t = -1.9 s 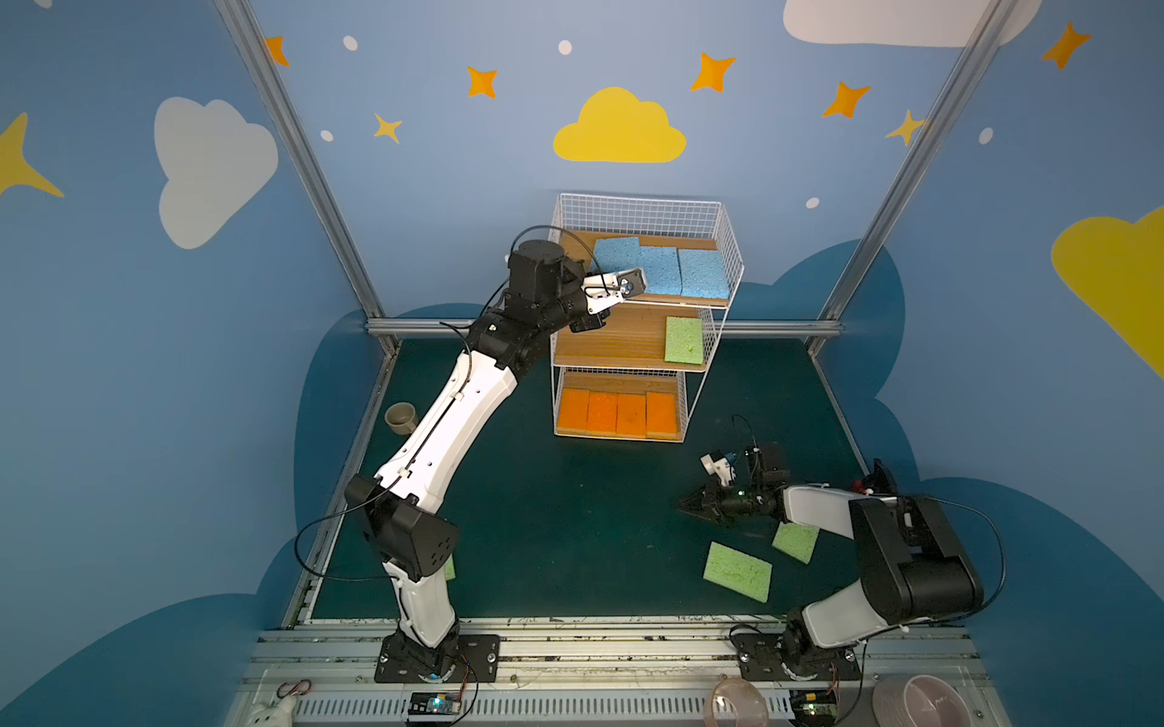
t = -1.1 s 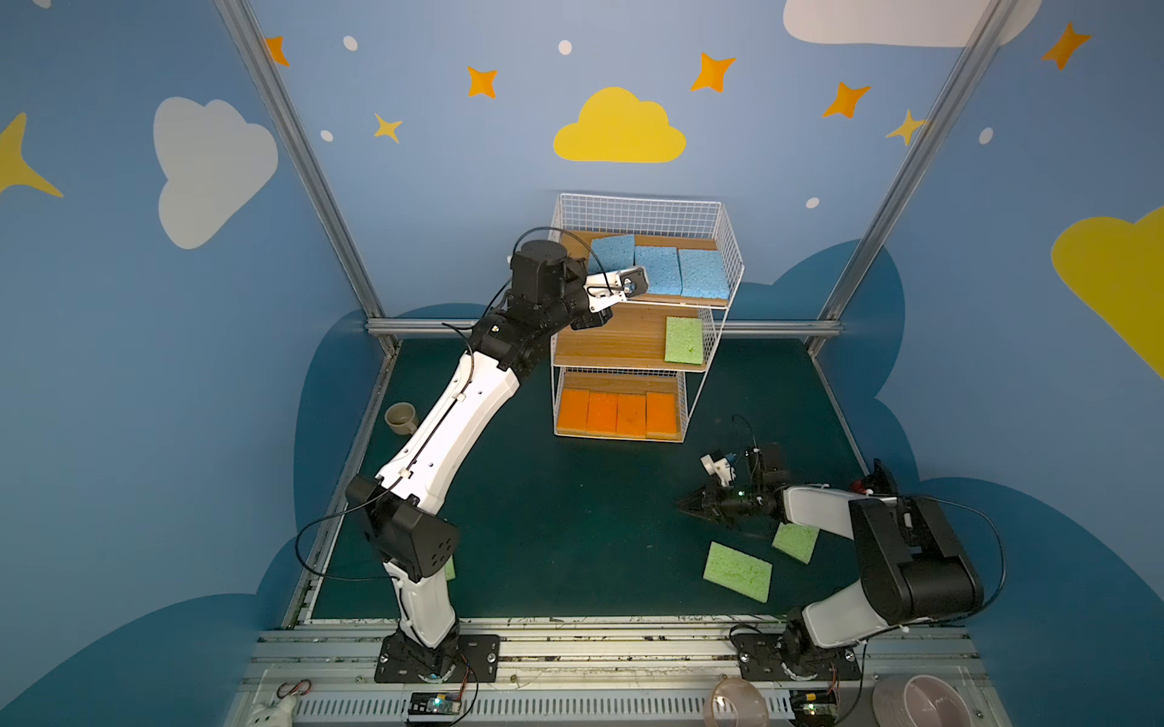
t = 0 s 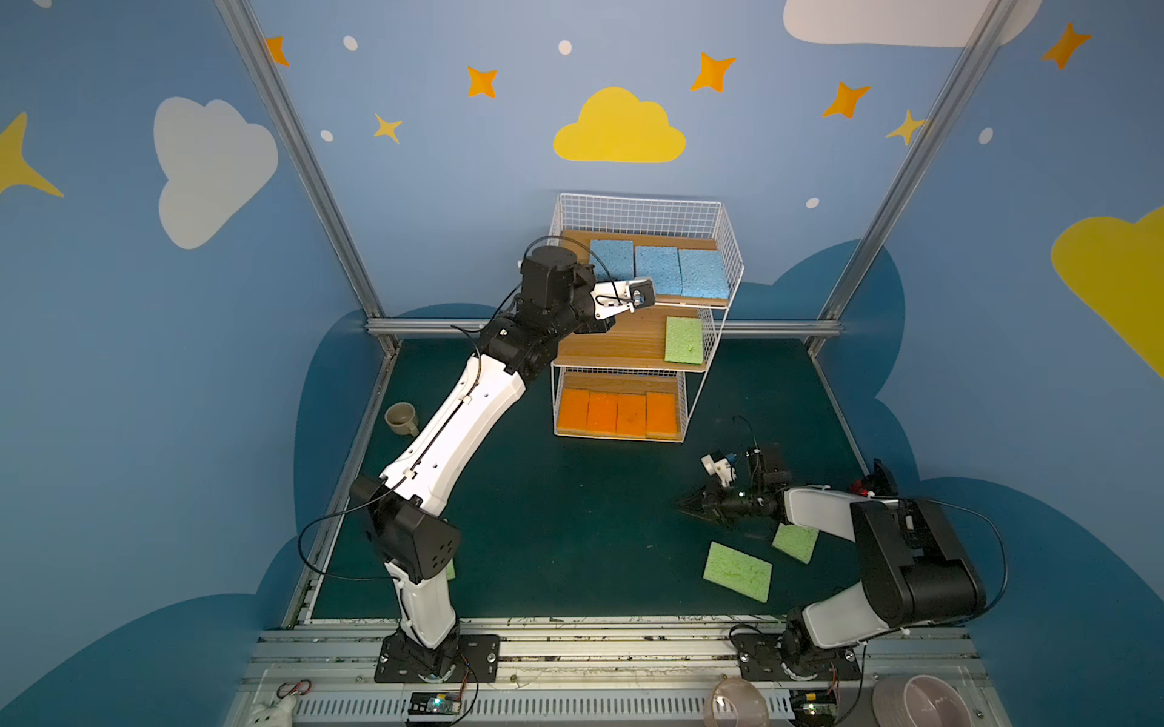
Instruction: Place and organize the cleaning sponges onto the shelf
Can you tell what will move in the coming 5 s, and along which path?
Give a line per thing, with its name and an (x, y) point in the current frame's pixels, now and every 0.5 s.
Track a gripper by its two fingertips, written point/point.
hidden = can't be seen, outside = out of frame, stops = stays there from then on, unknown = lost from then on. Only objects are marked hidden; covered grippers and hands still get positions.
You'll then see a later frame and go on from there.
green sponge: (737, 571) (737, 571) (737, 571) (737, 571) (737, 571) (702, 549) (657, 514) stops
robot's left gripper: (613, 280)/(613, 280) (611, 262)/(618, 286) (600, 279)/(615, 331) (603, 366)/(636, 416) (593, 482)/(630, 511) (578, 514)/(613, 531) (564, 519)/(588, 525) (609, 546)/(613, 548) (636, 540)/(638, 541) (629, 512)/(631, 513) (605, 503)/(620, 506)
robot's right gripper: (678, 506)/(678, 506) (678, 506)/(678, 506) (681, 503)/(681, 503) (697, 507)/(702, 511) (710, 569)/(716, 573) (670, 539)/(675, 544) (619, 485)/(626, 489) (683, 486)/(684, 487) (684, 504)/(684, 504) (679, 526)/(679, 526) (680, 516)/(686, 519)

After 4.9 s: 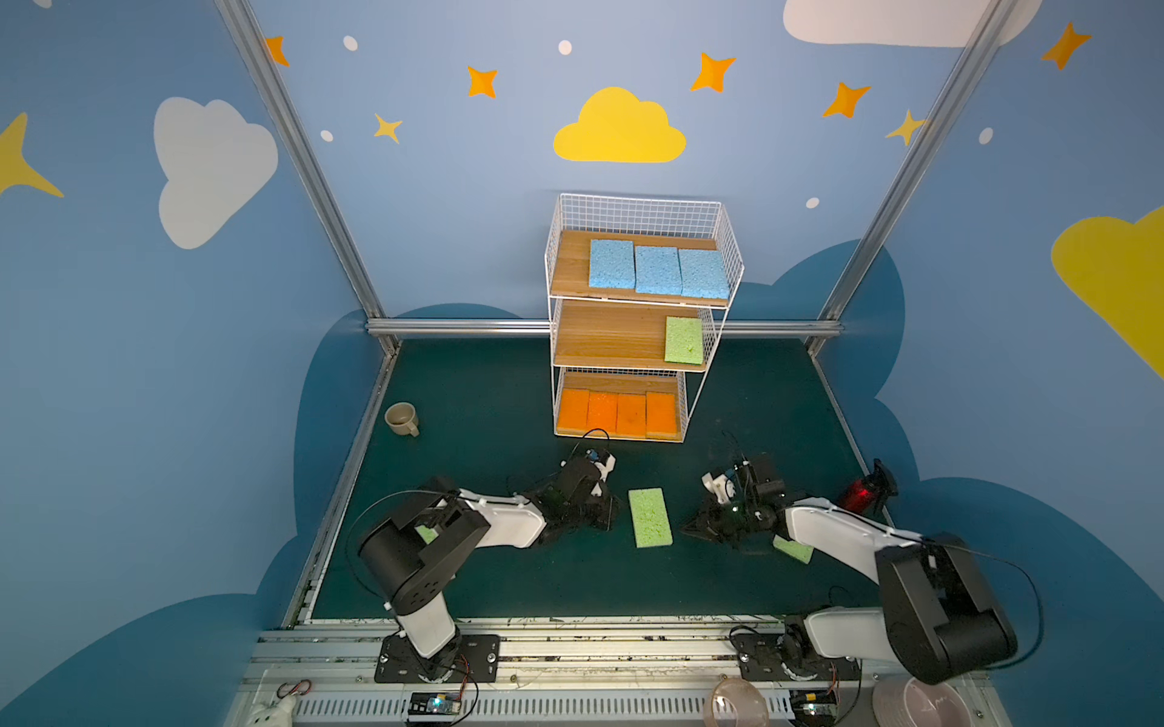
green sponge: (649, 518) (649, 518) (649, 518) (649, 518) hidden (642, 511) hidden hidden hidden hidden (622, 505)
robot's left gripper: (614, 505)/(622, 506) (571, 506)/(608, 515) (549, 519)/(587, 527) (538, 523)/(576, 530) (523, 525)/(562, 531) (527, 534)/(566, 540) (529, 529)/(568, 535) (529, 531)/(568, 537) (529, 529)/(569, 535) (529, 522)/(568, 529) (522, 519)/(563, 526)
robot's right gripper: (681, 527)/(682, 528) (665, 524)/(674, 517) (642, 536)/(651, 527) (633, 555)/(644, 550) (600, 520)/(610, 516) (620, 528)/(630, 521) (635, 530)/(646, 520) (631, 527)/(643, 516) (635, 524)/(638, 520) (636, 510)/(636, 510) (640, 483)/(640, 483)

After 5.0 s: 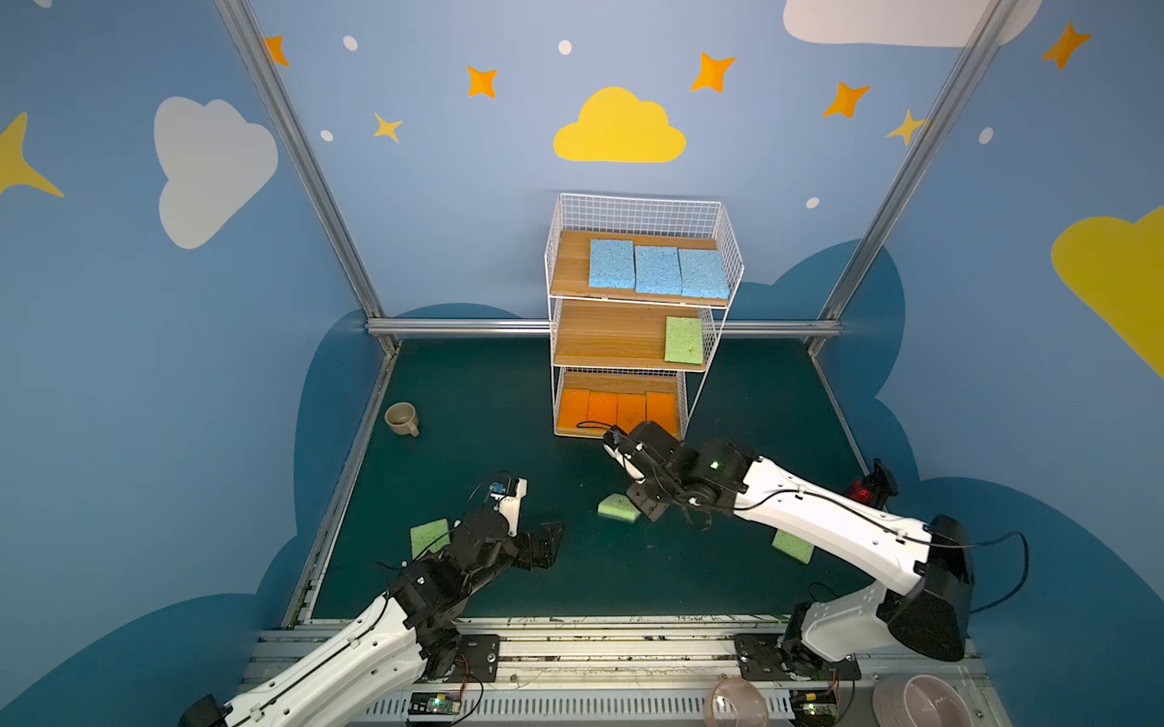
green sponge: (622, 505) (611, 522) hidden hidden (609, 518) (613, 486) (619, 432) (627, 376) (638, 345) (648, 334) hidden
robot's left gripper: (522, 519)/(563, 526) (515, 518)/(556, 523) (510, 533)/(549, 529) (512, 531)/(549, 527) (512, 530)/(550, 526) (510, 530)/(547, 526) (511, 515)/(549, 511) (521, 498)/(558, 495) (528, 489)/(566, 486) (533, 483)/(571, 480) (536, 480)/(574, 477)
robot's right gripper: (640, 483)/(640, 483) (623, 509)/(633, 497) (595, 552)/(605, 538) (594, 551)/(606, 536) (598, 547)/(604, 538) (604, 538)/(604, 538) (613, 480)/(613, 480) (627, 398)/(627, 398) (642, 378)/(642, 378) (645, 363)/(645, 363) (649, 355)/(649, 355)

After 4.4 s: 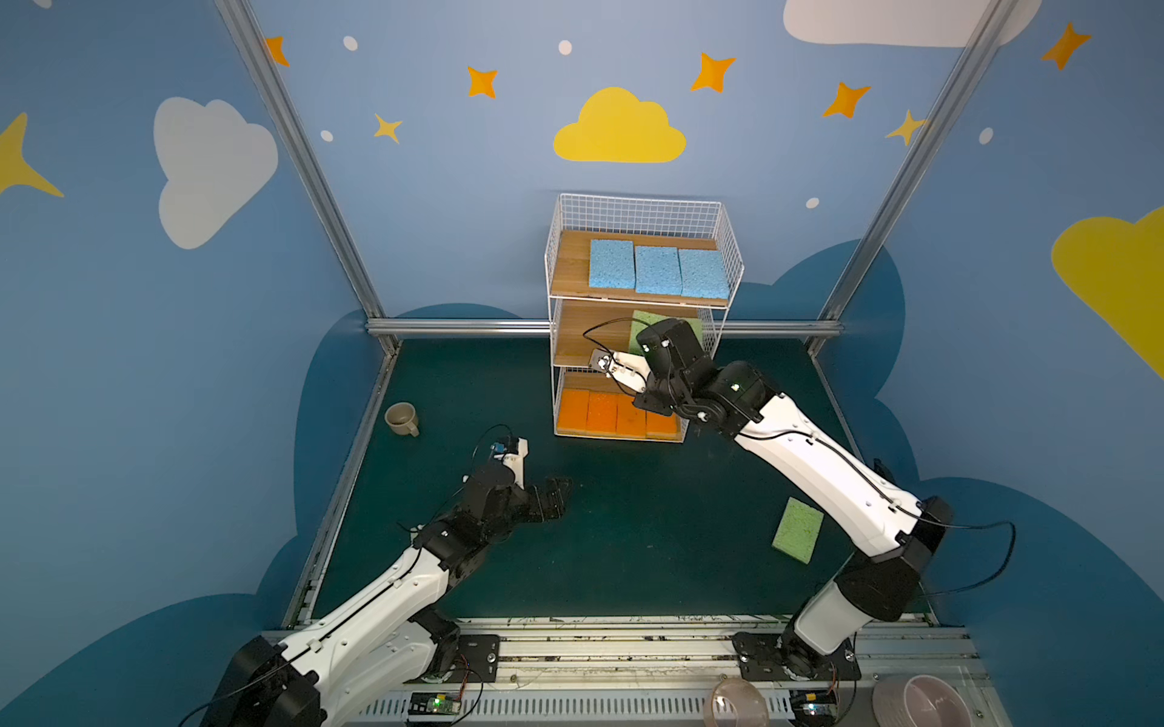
robot's right gripper: (644, 366)/(644, 366) (649, 356)/(649, 356) (641, 360)/(641, 360) (643, 354)/(643, 353) (635, 354)/(635, 354) (635, 342)/(635, 342) (642, 343)/(642, 343) (647, 350)/(647, 350) (645, 351)/(645, 351) (642, 355)/(643, 351) (645, 371)/(653, 347)

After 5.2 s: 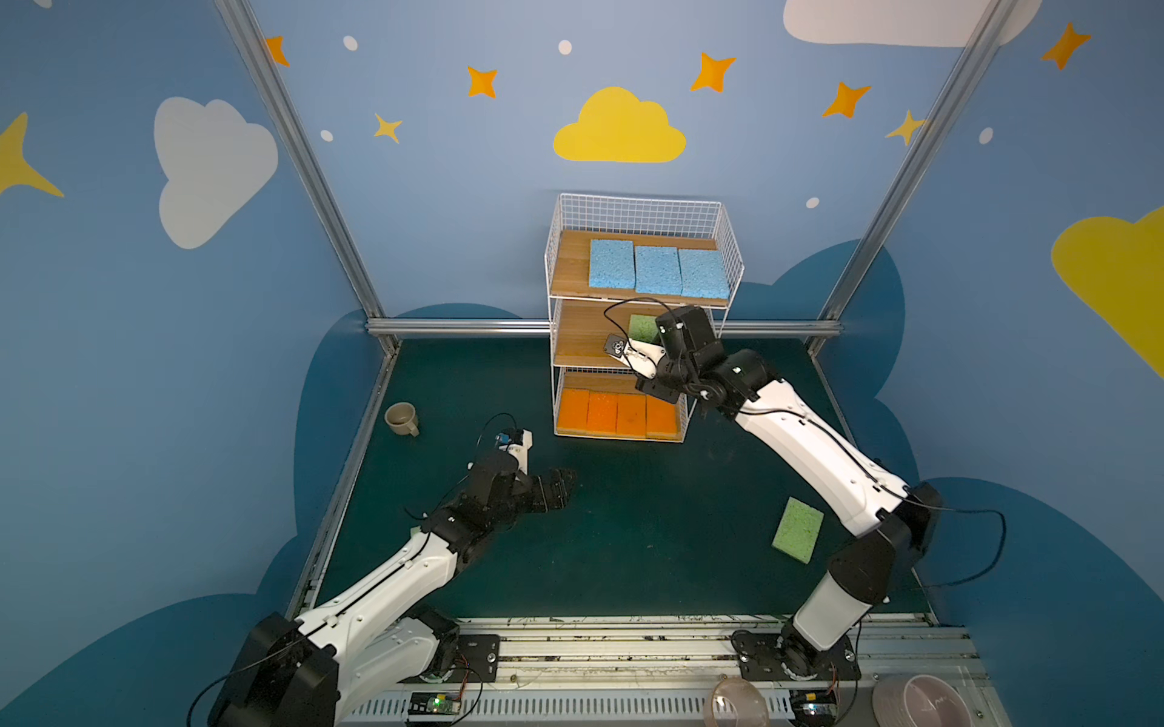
green sponge: (433, 553) (433, 553) (433, 553) (433, 553) (537, 517) (610, 497) (630, 497) stops
robot's left gripper: (536, 479)/(574, 475) (486, 498)/(523, 476) (421, 541)/(454, 502) (427, 555)/(458, 517) (513, 514)/(549, 490) (622, 488)/(657, 470) (617, 480)/(645, 475) (598, 501)/(629, 521) (611, 498)/(615, 535) (619, 495)/(614, 525) (630, 504)/(626, 523)
robot's right gripper: (640, 375)/(652, 347) (621, 444)/(642, 422) (621, 479)/(643, 468) (620, 481)/(641, 471) (646, 475)/(667, 471) (707, 483)/(727, 488) (706, 481)/(720, 488) stops

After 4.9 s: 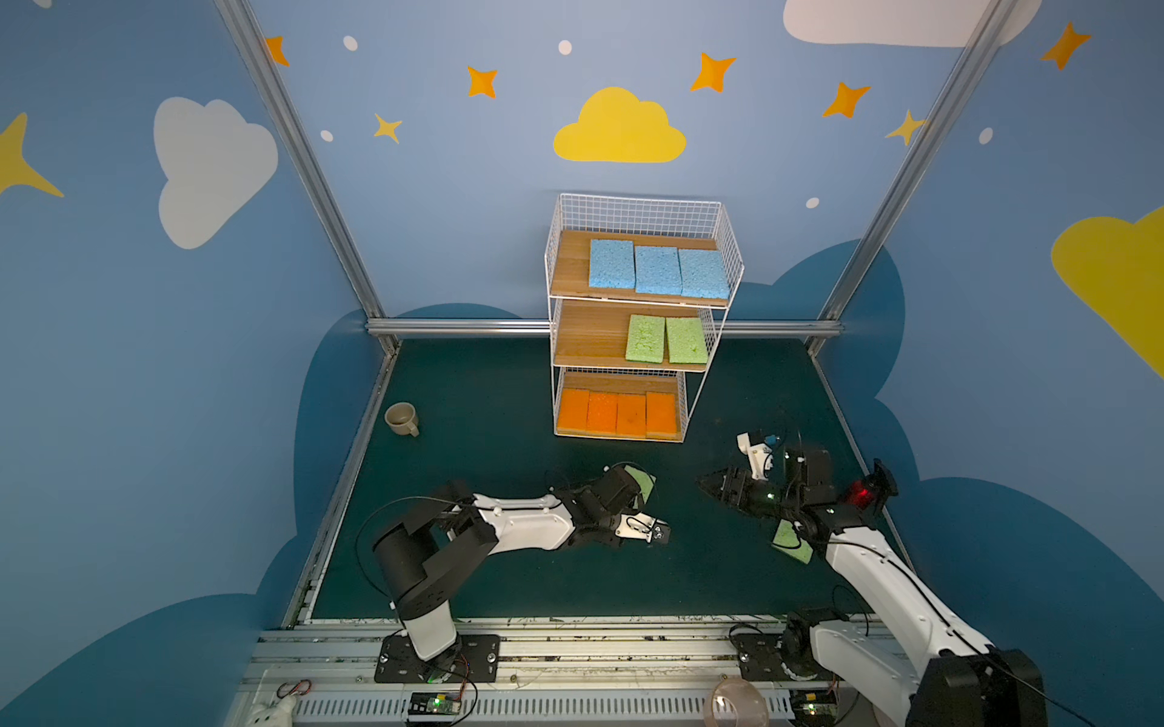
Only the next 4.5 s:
green sponge: (631, 493) (629, 489) (628, 460) (607, 405) (609, 366) (607, 339) (609, 335) (615, 336) stops
robot's left gripper: (629, 502)/(624, 525) (628, 512)/(628, 512) (626, 489)/(626, 489) (609, 437)/(609, 437) (612, 383)/(612, 383) (608, 366)/(608, 366) (610, 359)/(610, 359) (611, 354)/(611, 354) stops

